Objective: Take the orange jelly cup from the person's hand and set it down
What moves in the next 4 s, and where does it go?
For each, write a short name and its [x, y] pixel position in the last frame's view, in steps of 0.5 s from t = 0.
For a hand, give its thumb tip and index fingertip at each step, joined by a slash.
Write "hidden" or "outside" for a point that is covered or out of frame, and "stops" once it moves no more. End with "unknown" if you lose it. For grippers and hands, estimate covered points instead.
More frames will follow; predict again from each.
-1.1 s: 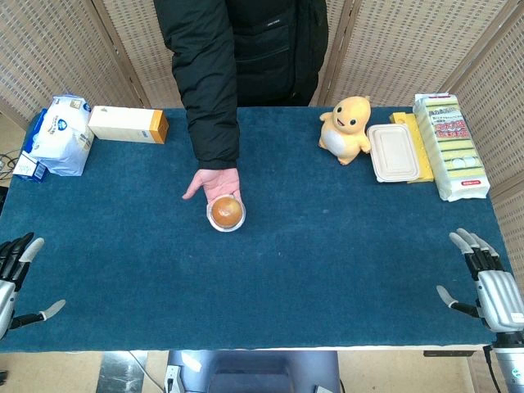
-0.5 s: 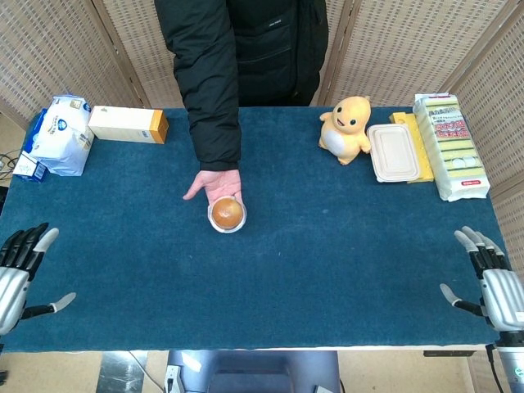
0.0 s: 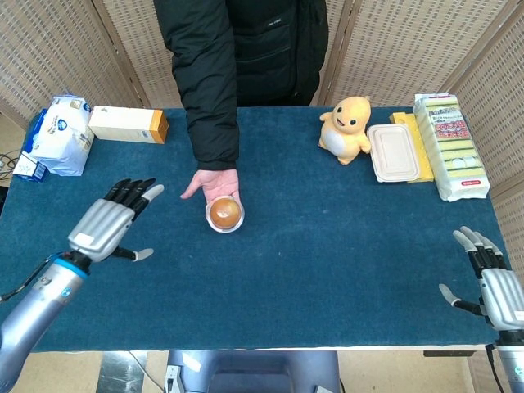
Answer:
orange jelly cup: [224, 214] [224, 213] [224, 211] [221, 213] [225, 214] [216, 224] [187, 237] [177, 242] [183, 248]
left robot hand: [153, 251]/[163, 187] [219, 243]/[235, 187] [221, 237]/[234, 181] [222, 231]/[228, 193] [226, 230]/[231, 195] [216, 242]/[222, 204] [186, 255]/[192, 216] [175, 254]/[182, 209] [176, 256]/[191, 198]
person's hand: [181, 196]/[219, 224] [181, 196]/[219, 223] [180, 194]/[218, 221] [177, 194]/[215, 223] [180, 195]/[219, 223] [185, 192]/[226, 221] [190, 190]/[230, 218] [198, 193]/[229, 216] [206, 196]/[226, 214]

